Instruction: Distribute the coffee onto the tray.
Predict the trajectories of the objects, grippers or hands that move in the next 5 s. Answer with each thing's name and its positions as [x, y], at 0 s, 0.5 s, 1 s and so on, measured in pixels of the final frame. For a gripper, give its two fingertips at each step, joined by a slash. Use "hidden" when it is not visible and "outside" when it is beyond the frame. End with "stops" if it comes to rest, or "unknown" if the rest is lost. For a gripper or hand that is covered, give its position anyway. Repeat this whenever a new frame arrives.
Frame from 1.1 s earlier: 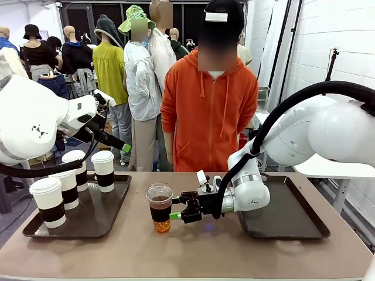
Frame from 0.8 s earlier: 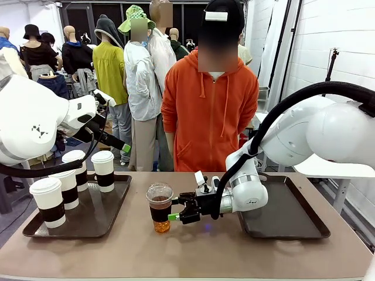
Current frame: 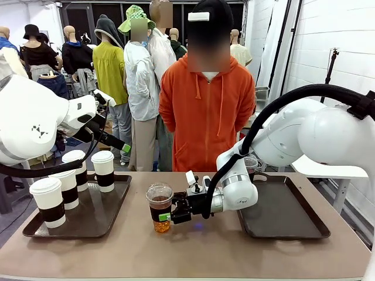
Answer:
clear plastic cup of iced coffee with black sleeve: [160, 207] [160, 207] [160, 206] [178, 196] [205, 193] [223, 192] [228, 191] [236, 190] [249, 187] [253, 187] [253, 190]
robot's right gripper: [159, 204]/[159, 218] [155, 205]/[155, 218] [155, 205]/[154, 215] [166, 193]/[166, 203] [198, 194]/[202, 204] [218, 190]/[222, 199] [220, 190]/[223, 199] [228, 189]/[231, 198] [243, 185]/[244, 193] [247, 186]/[248, 194] [246, 188]/[248, 197]

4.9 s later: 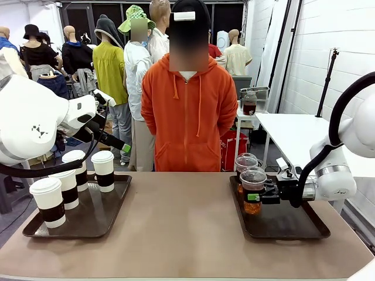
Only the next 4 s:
robot's right gripper: [246, 188]/[248, 197] [246, 189]/[248, 197] [246, 188]/[247, 196] [246, 189]/[247, 196] [247, 188]/[248, 196] [249, 189]/[251, 197] [258, 195]/[259, 203] [267, 199]/[267, 207] [267, 199]/[267, 207]

